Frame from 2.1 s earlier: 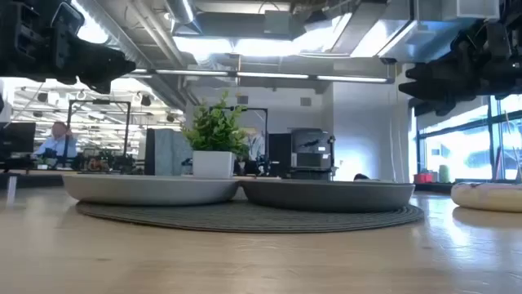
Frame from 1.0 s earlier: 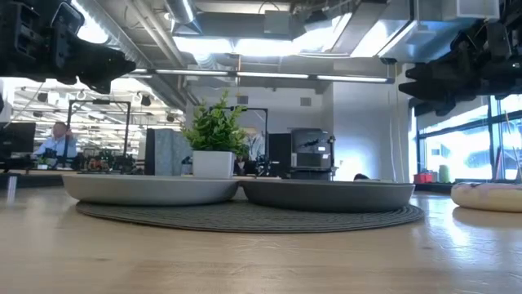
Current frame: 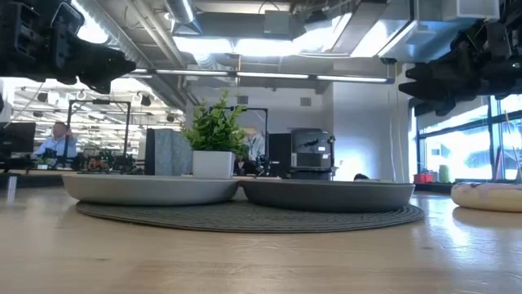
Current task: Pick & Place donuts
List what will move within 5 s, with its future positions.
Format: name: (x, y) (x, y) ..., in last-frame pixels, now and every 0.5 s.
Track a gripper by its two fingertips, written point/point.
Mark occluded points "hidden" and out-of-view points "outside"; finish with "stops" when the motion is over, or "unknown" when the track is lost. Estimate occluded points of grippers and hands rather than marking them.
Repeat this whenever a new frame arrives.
green frosted donut: (375, 188) (375, 188) (375, 188) (375, 188) (375, 188) (375, 188) (375, 188) (375, 188) (367, 181) (345, 165) (323, 149)
robot's right gripper: (404, 76)/(398, 89) (404, 76)/(398, 89) (404, 77)/(398, 89) (404, 76)/(398, 89) (403, 78)/(398, 89) (381, 91)/(385, 98) (372, 154)/(382, 157) (378, 182)/(390, 183) (375, 178)/(378, 178) (342, 131)/(343, 134) (325, 140)/(326, 142)

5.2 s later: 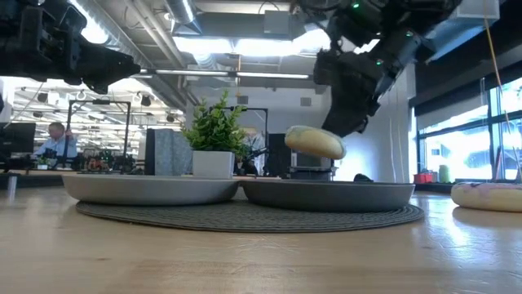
green frosted donut: (315, 143) (313, 176) (314, 179) (316, 184) stops
small chocolate donut: hidden hidden hidden hidden hidden hidden hidden hidden (137, 179) (148, 167) (156, 162)
robot's left gripper: (139, 69)/(133, 62) (139, 69)/(133, 62) (139, 69)/(133, 62) (140, 57)/(133, 47) (138, 100)/(141, 93) (123, 159)/(132, 155) (128, 179)/(136, 176) (130, 180)/(137, 178) (130, 181)/(135, 179) (152, 167)/(152, 167) (160, 138)/(160, 138)
robot's right gripper: (318, 145)/(319, 147) (316, 174)/(316, 175) (317, 176)/(319, 178) (335, 134)/(338, 138) (338, 111)/(342, 114) (330, 105)/(334, 109) stops

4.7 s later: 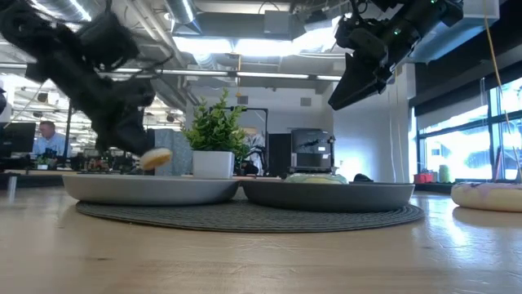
small chocolate donut: (155, 158) (157, 165) (159, 171) (161, 176) (163, 179) stops
pink frosted donut: (493, 197) (493, 197) (493, 197) (493, 197) (493, 197) (493, 197) (493, 197) (480, 180) (424, 135) (369, 122) (367, 168)
robot's left gripper: (156, 157)/(156, 157) (157, 157)/(157, 156) (162, 176)/(162, 176) (162, 176)/(162, 176) (162, 176)/(162, 176) (165, 164)/(166, 162) (168, 156)/(169, 153) (168, 156)/(168, 154) (168, 155)/(168, 152) (169, 107)/(166, 97) (156, 98)/(149, 86)
robot's right gripper: (330, 105)/(334, 109) (330, 105)/(334, 109) (341, 112)/(343, 117) (420, 146)/(421, 147) (467, 148)/(466, 148) (497, 170)/(498, 168) (499, 194)/(498, 192) (493, 186)/(493, 186) (410, 129)/(409, 130) (363, 127)/(362, 128) (362, 168)/(361, 168)

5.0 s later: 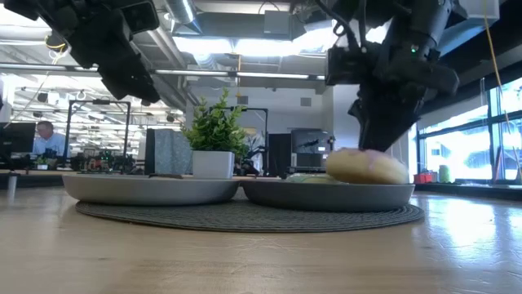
pink frosted donut: (367, 168) (369, 174) (369, 175) (370, 174) (372, 175) (374, 176) (374, 186) stops
white donut with blue drizzle: hidden hidden hidden hidden hidden hidden hidden hidden (0, 102) (164, 88) (219, 78)
robot's left gripper: (156, 98)/(149, 86) (174, 73)/(164, 56) (158, 60)/(141, 39) (90, 82)/(69, 60) outside outside outside outside outside (183, 78)/(184, 78) (222, 68)/(222, 68)
robot's right gripper: (362, 168)/(361, 168) (365, 173)/(364, 173) (366, 174)/(362, 173) (368, 173)/(364, 173) (373, 175)/(368, 174) (372, 175)/(369, 174) (370, 174)/(365, 173) (364, 158)/(359, 159) (357, 157)/(351, 156) (259, 83)/(259, 85) (240, 54)/(246, 55)

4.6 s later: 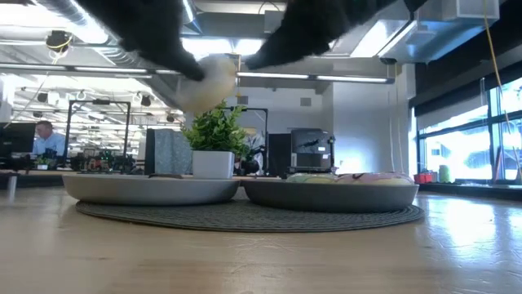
white donut with blue drizzle: (206, 84) (223, 77) (239, 74) (251, 90) (263, 105) (301, 142) (297, 154) (294, 160) (294, 170) (293, 178) (291, 180)
robot's left gripper: (200, 76)/(201, 76) (222, 67)/(223, 67) (226, 59)/(227, 59) (226, 60)/(230, 61) (212, 50)/(217, 49) (207, 61)/(211, 59) (208, 62)/(213, 61) (208, 62)/(213, 61) (208, 64)/(213, 62) (198, 76)/(195, 68) (160, 69)/(142, 49)
robot's right gripper: (247, 66)/(249, 69) (239, 52)/(246, 54) (244, 57)/(249, 58) (248, 62)/(250, 62) (272, 91)/(273, 91) (305, 127)/(305, 128) (302, 137)/(301, 138) (299, 149)/(299, 151) (299, 158)/(299, 160) (297, 161)/(296, 163) (296, 163)/(295, 163)

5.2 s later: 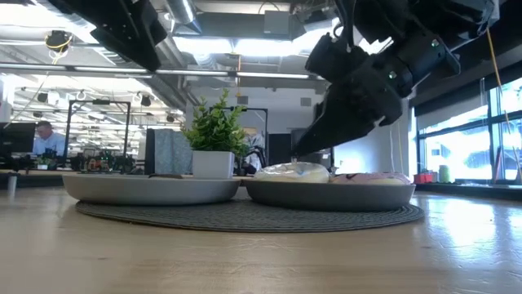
small purple donut: hidden hidden hidden hidden hidden hidden hidden (78, 135) (101, 155) (126, 169) (130, 173)
robot's left gripper: (153, 66)/(132, 44) (153, 66)/(133, 45) (152, 66)/(135, 45) (124, 41)/(99, 10) (35, 44)/outside outside outside outside (119, 137)/(119, 137) (130, 162)/(130, 162) (135, 162)/(135, 162)
robot's right gripper: (293, 155)/(291, 155) (305, 167)/(302, 166) (309, 173)/(306, 171) (292, 153)/(291, 153) (293, 154)/(291, 153) (293, 154)/(291, 153) (293, 153)/(291, 153) (293, 153)/(291, 153) (296, 157)/(293, 156) (301, 166)/(299, 164) (303, 169)/(301, 166)

